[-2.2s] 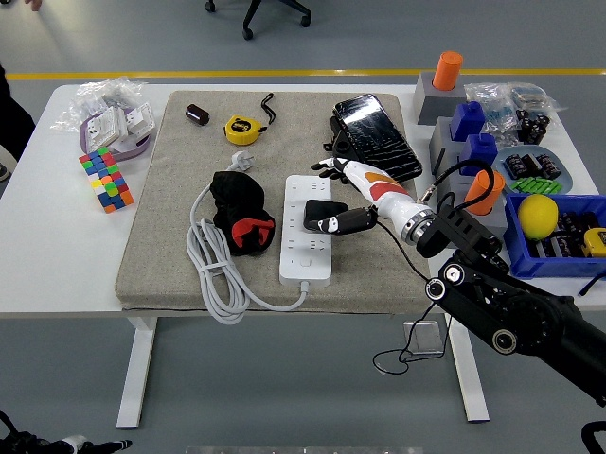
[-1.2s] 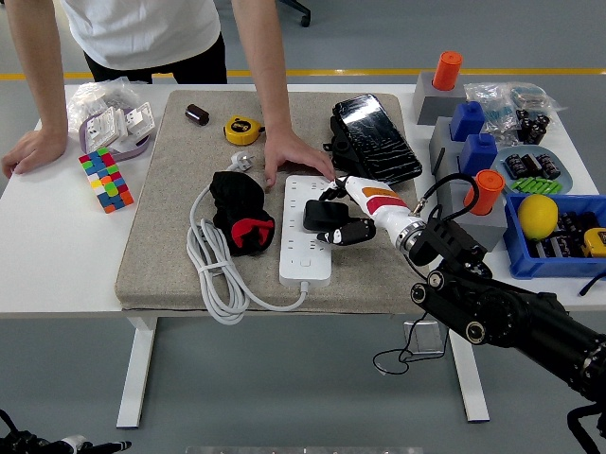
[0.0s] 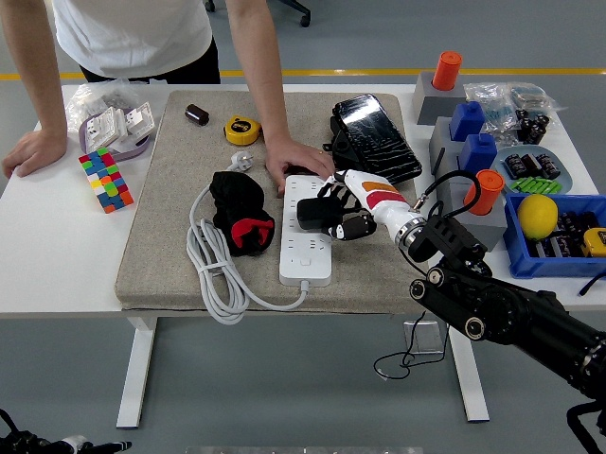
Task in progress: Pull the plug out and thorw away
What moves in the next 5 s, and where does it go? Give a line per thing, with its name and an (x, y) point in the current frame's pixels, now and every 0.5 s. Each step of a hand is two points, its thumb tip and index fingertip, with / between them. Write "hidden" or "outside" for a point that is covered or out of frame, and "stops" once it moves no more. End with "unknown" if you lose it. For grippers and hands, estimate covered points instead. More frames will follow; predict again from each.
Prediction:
black power adapter plug: (319, 213) (322, 203) (340, 198) (359, 208) (365, 218) (377, 224) stops
right robot hand: (323, 231)/(318, 196) (325, 221)/(322, 185) (342, 217)/(342, 180) (362, 226)/(363, 189) (359, 231)/(356, 193) (347, 226)/(341, 181) (305, 276)/(288, 218) (316, 298)/(289, 263) (325, 297)/(298, 260) (332, 297)/(305, 258) (333, 302)/(305, 260)

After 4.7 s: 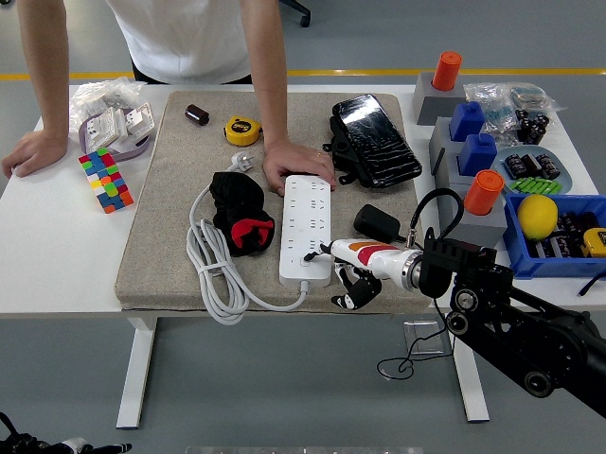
right robot hand: (332, 300)/(305, 259) (334, 303)/(306, 261) (314, 264)/(288, 218) (329, 246)/(311, 189) (343, 236)/(337, 175) (354, 233)/(345, 178) (371, 225)/(369, 169) (391, 215)/(395, 159) (400, 202)/(406, 147) (400, 195)/(405, 145) (403, 200)/(408, 157)
human hand on the left: (17, 174)/(9, 177) (18, 174)/(9, 177) (12, 160)/(7, 170) (45, 8)/(37, 11) outside outside outside outside outside outside outside
human hand on the right: (282, 194)/(334, 185) (282, 194)/(335, 185) (281, 194)/(336, 184) (209, 73)/(235, 76) (98, 8)/(110, 9) outside outside outside outside outside outside

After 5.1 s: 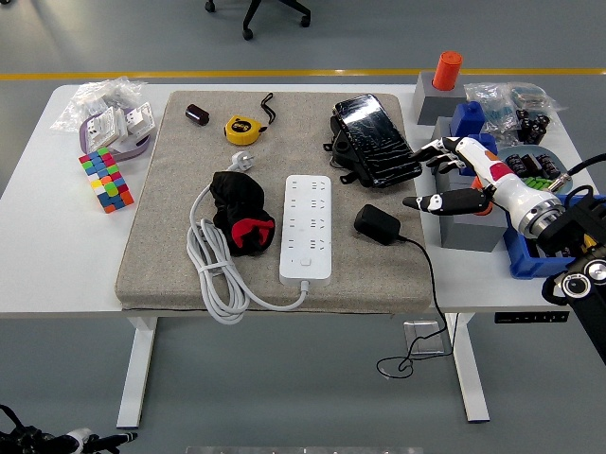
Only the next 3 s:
right robot hand: (403, 201)/(409, 159) (404, 201)/(411, 159) (404, 201)/(411, 159) (408, 205)/(415, 165) (411, 206)/(418, 166) stops

